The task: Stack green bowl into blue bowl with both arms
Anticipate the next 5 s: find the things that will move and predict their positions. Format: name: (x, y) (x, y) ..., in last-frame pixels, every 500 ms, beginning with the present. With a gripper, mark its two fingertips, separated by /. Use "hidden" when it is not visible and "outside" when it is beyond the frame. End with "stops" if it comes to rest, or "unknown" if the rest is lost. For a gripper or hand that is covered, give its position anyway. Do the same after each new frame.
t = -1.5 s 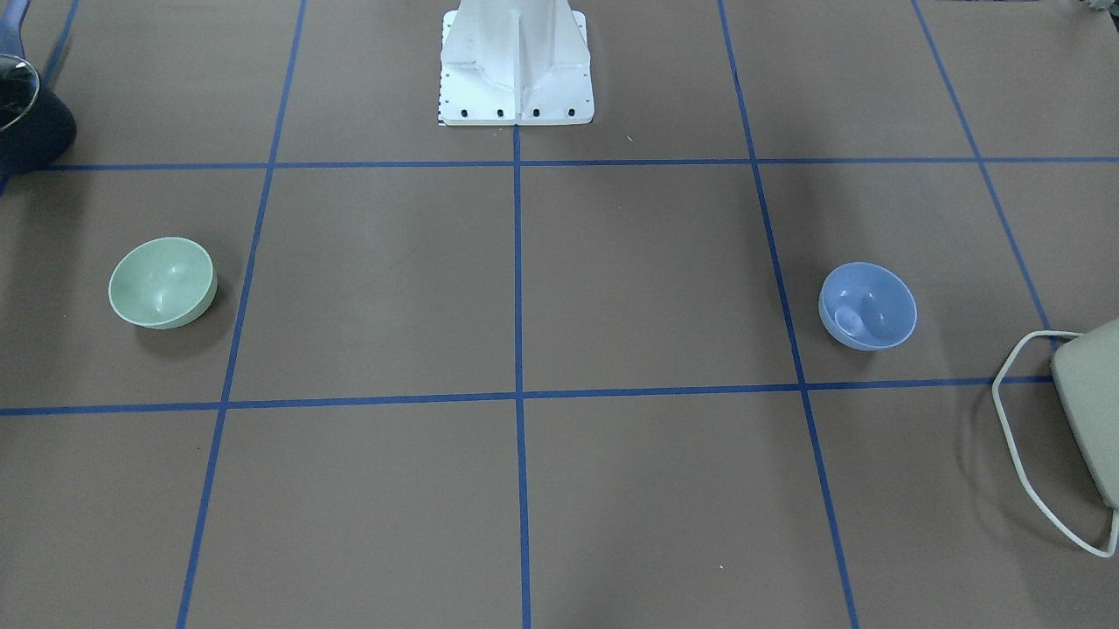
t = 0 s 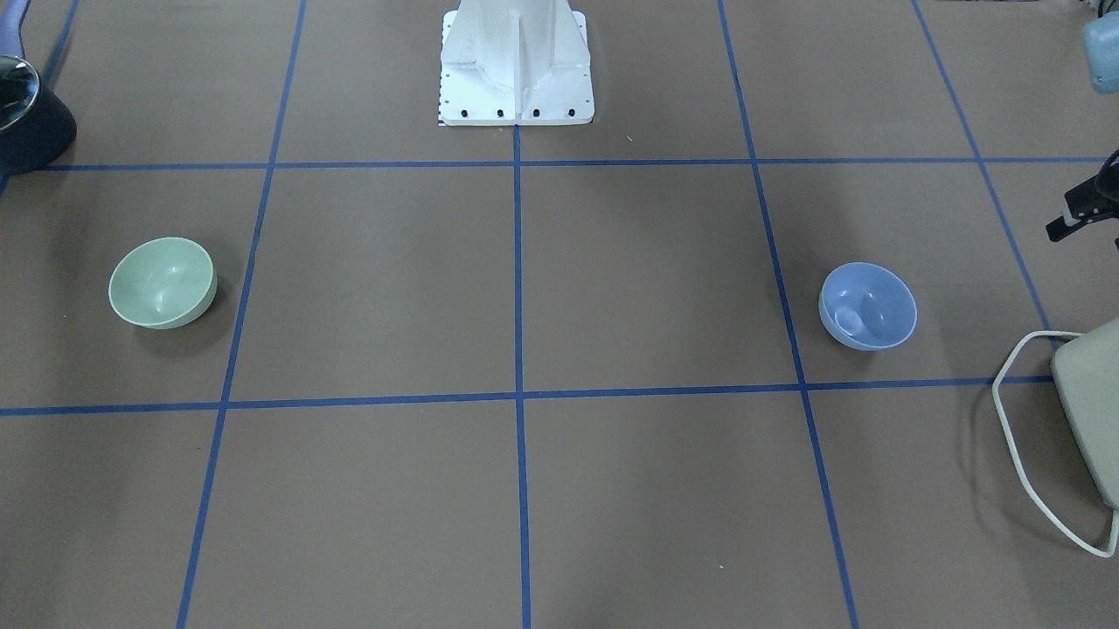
blue bowl: (867, 306) (867, 306) (867, 306) (867, 306) (867, 306) (867, 306) (867, 306) (865, 305) (850, 296) (835, 287) (812, 279)
robot's left gripper: (1115, 250)/(1051, 237) (1075, 305)/(1013, 292) (1019, 326)/(961, 316) (995, 336)/(939, 325) (980, 340)/(925, 331) (972, 331)/(919, 320) (926, 312)/(878, 300) (903, 309)/(879, 303) (892, 307)/(888, 306) (882, 301)/(880, 301) (849, 288)/(847, 288)
robot's right gripper: outside outside (5, 276)/outside (49, 289)/outside (75, 297)/(6, 313) (97, 290)/(31, 308) (104, 287)/(39, 306) (106, 286)/(41, 306) (110, 285)/(46, 305) (118, 287)/(55, 307) (121, 294)/(64, 312)

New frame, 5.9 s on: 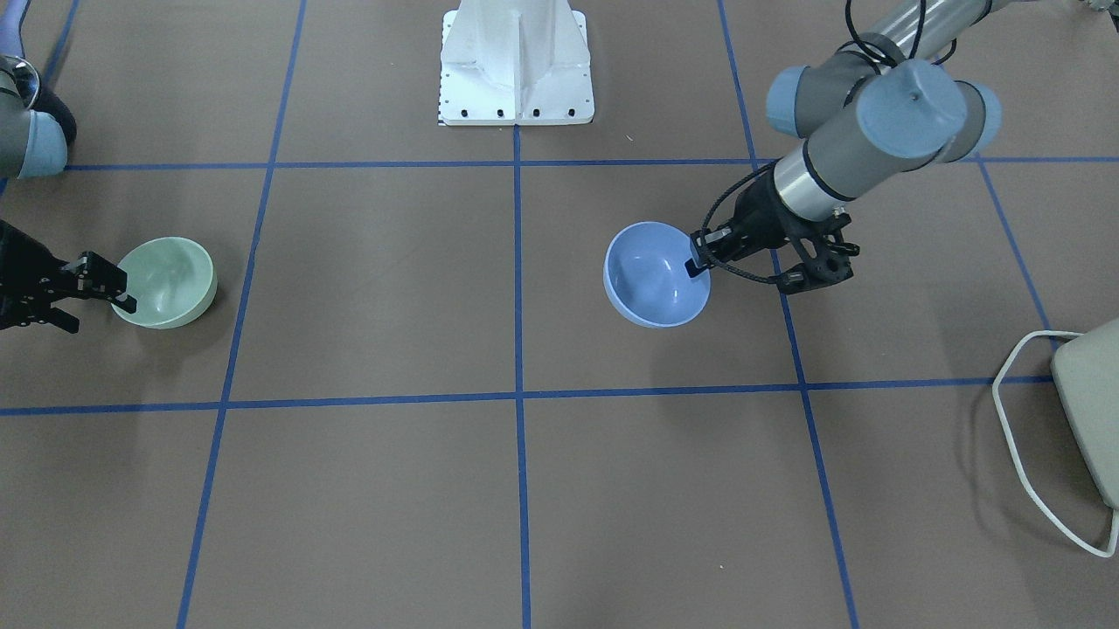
blue bowl: (656, 274) (606, 272) (557, 270) (508, 267) (512, 274) (517, 281) stops
robot's left gripper: (694, 271)/(691, 272) (612, 239)/(610, 240) (564, 241)/(561, 241) (550, 259)/(547, 259) (556, 272)/(553, 272) (560, 277)/(557, 278) (562, 278)/(553, 280) (581, 272)/(533, 280) (602, 273)/(547, 283) (617, 277)/(561, 288) (620, 279)/(564, 290)
robot's right gripper: (134, 309)/(81, 328) (141, 307)/(88, 325) (143, 306)/(90, 324) (143, 304)/(90, 323) (142, 303)/(89, 322) (143, 303)/(89, 321) (143, 303)/(90, 321) (144, 304)/(98, 320) (150, 303)/(113, 316) (141, 308)/(131, 311) (135, 307)/(133, 308)

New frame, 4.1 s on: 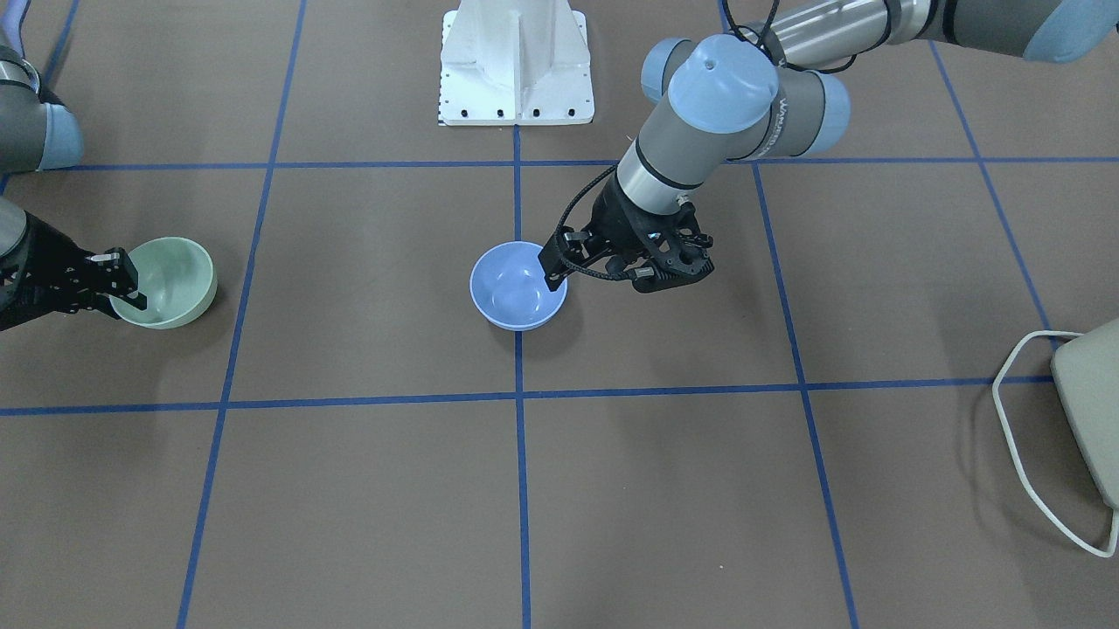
green bowl: (163, 283) (167, 284) (171, 284) (186, 285) (237, 284) (325, 284) (403, 274) (456, 265) (486, 267) (510, 269) (513, 269)
robot's left gripper: (607, 274)/(551, 284) (619, 278)/(563, 289) (620, 279)/(564, 290) (643, 280)/(586, 291) (727, 278)/(667, 281) (809, 280)/(746, 276) (899, 286)/(833, 277) (954, 287)/(886, 276) stops
robot's right gripper: (149, 303)/(118, 315) (139, 308)/(132, 310) (136, 307)/(133, 308) (148, 304)/(145, 305) (185, 314)/(182, 315) (262, 311)/(259, 312) (370, 292)/(367, 293) (428, 282)/(425, 282) (458, 285)/(455, 286) (467, 285)/(464, 286) (472, 285)/(469, 286)

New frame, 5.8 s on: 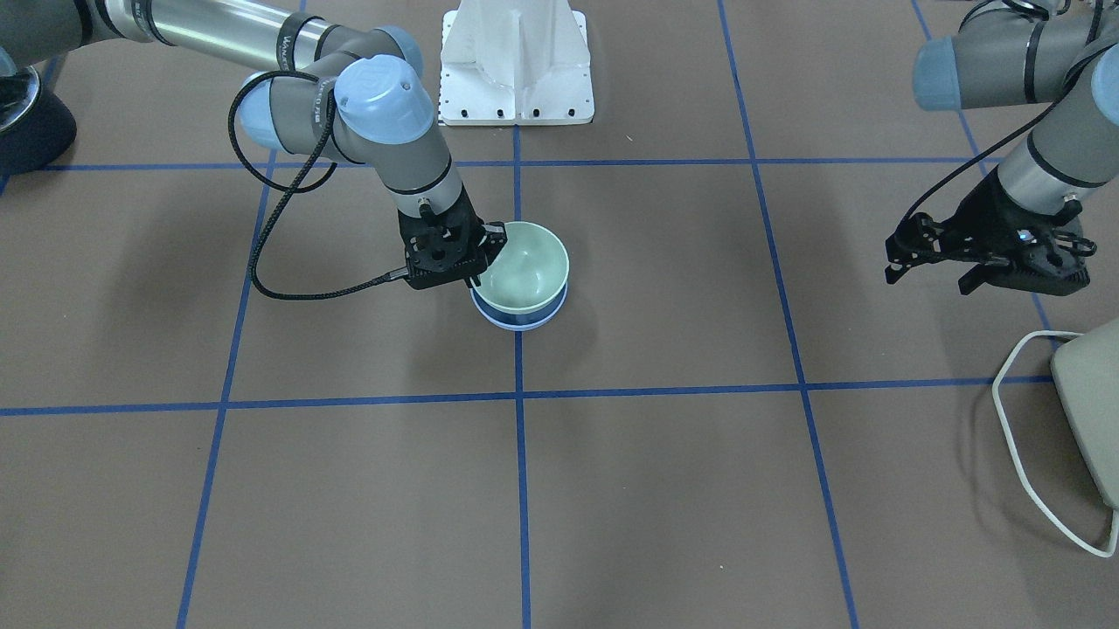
robot's left gripper: (958, 289)/(890, 278) (958, 289)/(890, 278) (958, 289)/(890, 279) (959, 290)/(891, 279) (959, 290)/(891, 280) (960, 291)/(892, 281) (960, 291)/(892, 281) (959, 290)/(891, 280) (960, 289)/(892, 279) (969, 291)/(900, 280) (1034, 292)/(960, 279)
robot's right gripper: (477, 285)/(474, 286) (480, 286)/(477, 287) (478, 289)/(475, 290) (476, 292)/(473, 293) (477, 291)/(475, 292) (478, 290)/(473, 291) (492, 286)/(457, 294) (510, 276)/(448, 294) (500, 274)/(437, 300) (454, 293)/(391, 324) (243, 339)/(174, 358)

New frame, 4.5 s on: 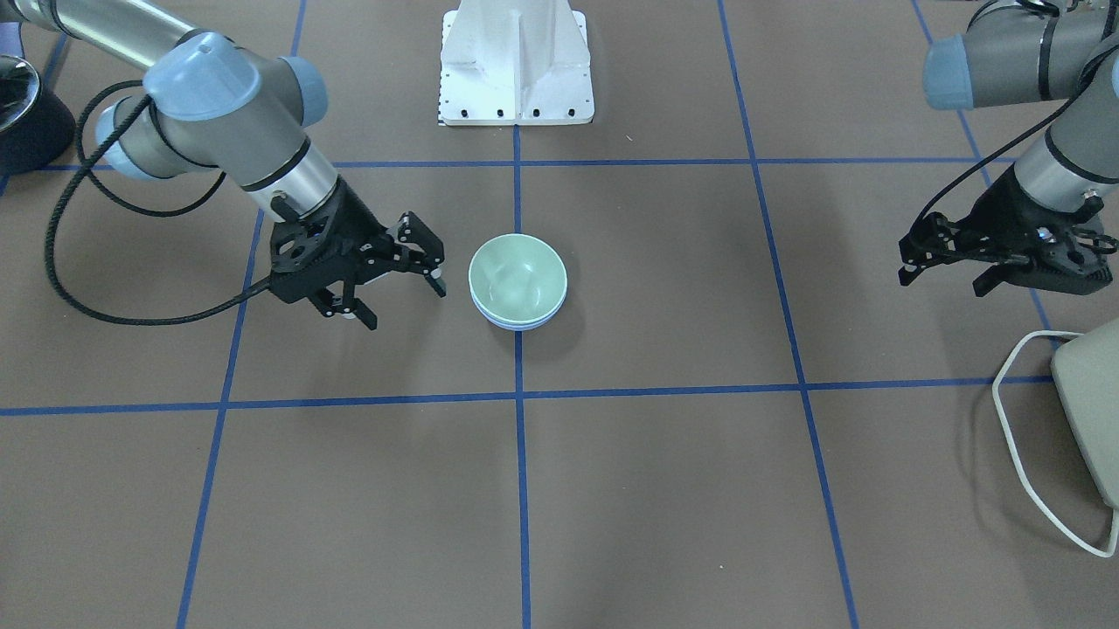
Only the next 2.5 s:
robot's left gripper: (972, 291)/(903, 280) (1040, 292)/(965, 279) outside/(1061, 262) outside outside outside
robot's right gripper: (442, 297)/(379, 327) (231, 341)/(161, 359) (62, 335)/outside outside outside outside

